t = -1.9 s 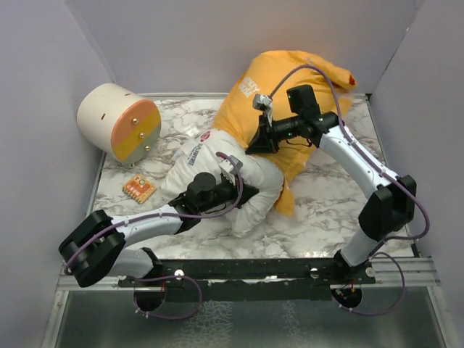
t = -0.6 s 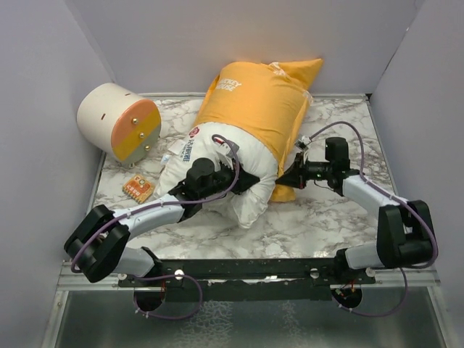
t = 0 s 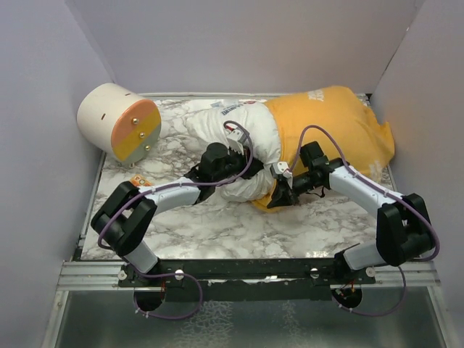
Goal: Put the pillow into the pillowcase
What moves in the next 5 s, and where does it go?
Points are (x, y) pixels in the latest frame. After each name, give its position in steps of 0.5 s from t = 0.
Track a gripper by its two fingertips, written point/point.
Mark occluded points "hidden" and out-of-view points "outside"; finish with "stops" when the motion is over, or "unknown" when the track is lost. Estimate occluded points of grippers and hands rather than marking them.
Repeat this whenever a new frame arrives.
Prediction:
white pillow: (279, 142) (290, 151) (291, 153) (291, 154) (293, 156) (294, 158) (295, 170) (297, 171) (297, 171) (295, 171) (289, 170)
orange cartoon pillowcase: (328, 138) (334, 152) (332, 156) (332, 157) (331, 156) (326, 154) (331, 152) (331, 152) (331, 151) (329, 153) (325, 154)
robot's left gripper: (265, 164)/(265, 164) (241, 171)/(255, 180) (218, 134)/(236, 138) (227, 133)/(243, 132) (253, 138)/(256, 138) (255, 144)/(255, 144) (257, 171)/(257, 171) (262, 180)/(262, 181) (265, 186)/(265, 186) (267, 179)/(267, 179) (250, 177)/(250, 177)
robot's right gripper: (266, 207)/(266, 206) (277, 216)/(268, 198) (277, 159)/(283, 130) (280, 123)/(293, 112) (283, 121)/(284, 120) (257, 121)/(258, 120) (265, 165)/(264, 157) (276, 132)/(286, 117) (283, 138)/(287, 132) (261, 122)/(261, 122) (273, 140)/(278, 124)

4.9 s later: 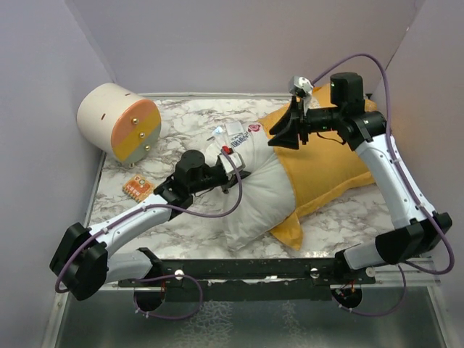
white pillow: (289, 170) (286, 170) (285, 171) (289, 175) (289, 176) (285, 165) (280, 159) (283, 161) (283, 161) (283, 161) (281, 157)
orange cartoon pillowcase: (325, 154) (325, 154) (325, 154) (326, 157) (324, 156) (323, 147) (309, 138) (315, 142) (318, 144) (319, 145) (316, 141)
robot's left gripper: (251, 172)/(251, 172) (249, 184)/(250, 184) (243, 182)/(249, 191) (216, 146)/(234, 159) (247, 169)/(252, 172) (255, 113)/(255, 113) (262, 170)/(262, 171) (272, 169)/(272, 170) (262, 161)/(267, 166) (221, 166)/(237, 174) (243, 163)/(244, 164)
robot's right gripper: (268, 142)/(269, 131) (260, 140)/(271, 123) (269, 140)/(270, 139) (274, 150)/(274, 149) (273, 151)/(274, 150) (260, 102)/(261, 101) (266, 169)/(266, 168) (269, 157)/(269, 156) (268, 172)/(268, 171) (268, 168)/(268, 167) (256, 153)/(255, 152)

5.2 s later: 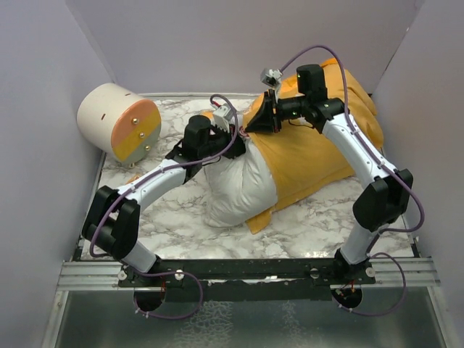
white pillow: (281, 154) (274, 152) (267, 145) (264, 138) (267, 134) (272, 131) (275, 132) (286, 143) (294, 144) (294, 144) (301, 138)
orange cartoon pillowcase: (315, 138) (304, 138) (299, 132) (298, 124) (303, 120) (310, 119) (312, 120) (328, 133) (335, 138) (335, 138) (341, 128)
robot's left gripper: (252, 146)/(253, 146) (230, 147)/(240, 148) (199, 149)/(219, 153) (240, 197)/(258, 218) (237, 173)/(239, 174) (268, 172)/(268, 172) (275, 170)/(275, 170) (287, 163)/(287, 163) (269, 159)/(279, 169) (241, 165)/(255, 181) (268, 148)/(268, 149)
robot's right gripper: (243, 131)/(243, 130) (245, 151)/(245, 141) (288, 172)/(288, 144) (292, 191)/(297, 171) (288, 196)/(292, 182) (281, 183)/(287, 180) (284, 171)/(284, 170) (268, 185)/(268, 184) (283, 181)/(283, 180) (282, 182)/(282, 181) (269, 132)/(269, 131)

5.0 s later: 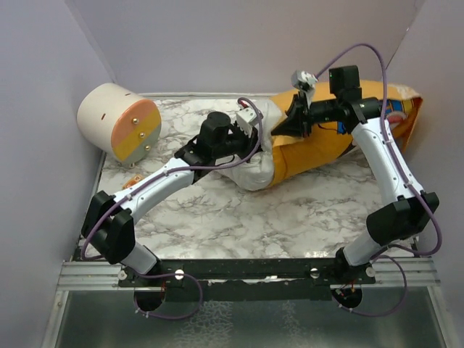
white pillow: (301, 138) (288, 153) stops
orange cartoon pillowcase: (341, 128) (310, 130) (298, 131) (297, 127) (298, 127) (299, 128) (301, 131) stops
robot's left gripper: (268, 148)/(268, 149) (254, 171)/(254, 172) (249, 167)/(249, 167) (249, 167)/(249, 167) (251, 165)/(251, 165) (253, 163)/(253, 163) (236, 159)/(246, 161) (203, 168)/(218, 174) (231, 204)/(246, 218) (231, 194)/(250, 206) (232, 188)/(249, 196)
robot's right gripper: (269, 133)/(269, 131) (245, 152)/(243, 146) (270, 174)/(269, 140) (276, 176)/(283, 154) (273, 174)/(274, 170) (259, 171)/(259, 169) (266, 179)/(266, 178) (271, 176)/(271, 175) (275, 176)/(275, 175) stops

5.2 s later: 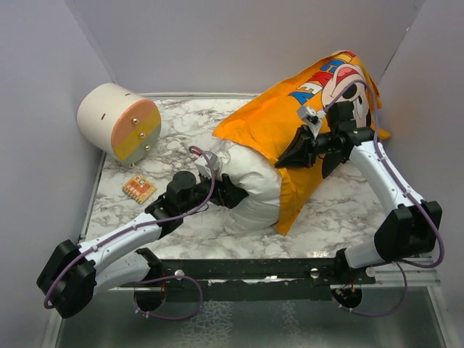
white pillow: (286, 151) (289, 149) (281, 147) (281, 147) (281, 148) (289, 160) (287, 165) (281, 166) (287, 160) (289, 149) (290, 147)
orange cartoon pillowcase: (304, 129) (302, 128) (293, 123) (292, 121) (295, 122) (311, 144) (317, 150) (319, 151) (317, 149) (313, 137) (312, 133)
robot's left gripper: (233, 185)/(249, 192) (257, 173)/(257, 173) (251, 181)/(251, 182) (252, 181)/(252, 181) (254, 176)/(254, 176) (255, 161)/(256, 161) (230, 172)/(245, 177) (221, 187)/(235, 197) (253, 198)/(260, 204) (253, 174)/(253, 174) (262, 174)/(262, 174)
robot's right gripper: (275, 164)/(275, 163) (250, 150)/(250, 149) (281, 201)/(278, 171) (296, 206)/(307, 181) (299, 180)/(300, 179) (249, 156)/(248, 155) (269, 163)/(269, 161) (267, 160)/(267, 159) (268, 162)/(267, 159) (287, 184)/(289, 152) (287, 173)/(296, 146)

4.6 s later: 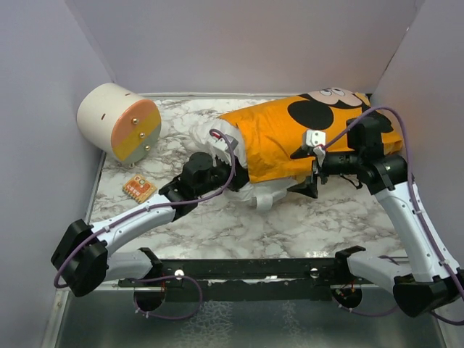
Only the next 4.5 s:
white pillow: (289, 146) (290, 147) (292, 144) (294, 140) (304, 146) (303, 156) (300, 155) (297, 154) stops
orange cartoon pillowcase: (312, 133) (312, 133) (314, 130) (320, 125) (323, 144) (320, 155) (319, 143) (318, 132) (316, 120) (316, 120)
robot's left gripper: (255, 174)/(256, 174) (261, 173)/(262, 174) (258, 169)/(258, 169) (257, 142)/(258, 143) (241, 149)/(241, 149) (254, 152)/(255, 152) (270, 171)/(270, 171) (270, 173)/(270, 173) (247, 163)/(247, 163) (246, 163)/(247, 163)
robot's right gripper: (288, 188)/(291, 156) (288, 171)/(297, 145) (291, 153)/(292, 151) (271, 119)/(271, 117) (265, 134)/(265, 132) (250, 148)/(249, 147) (247, 132)/(247, 130) (241, 132)/(241, 130) (280, 140)/(286, 112) (289, 151)/(298, 137)

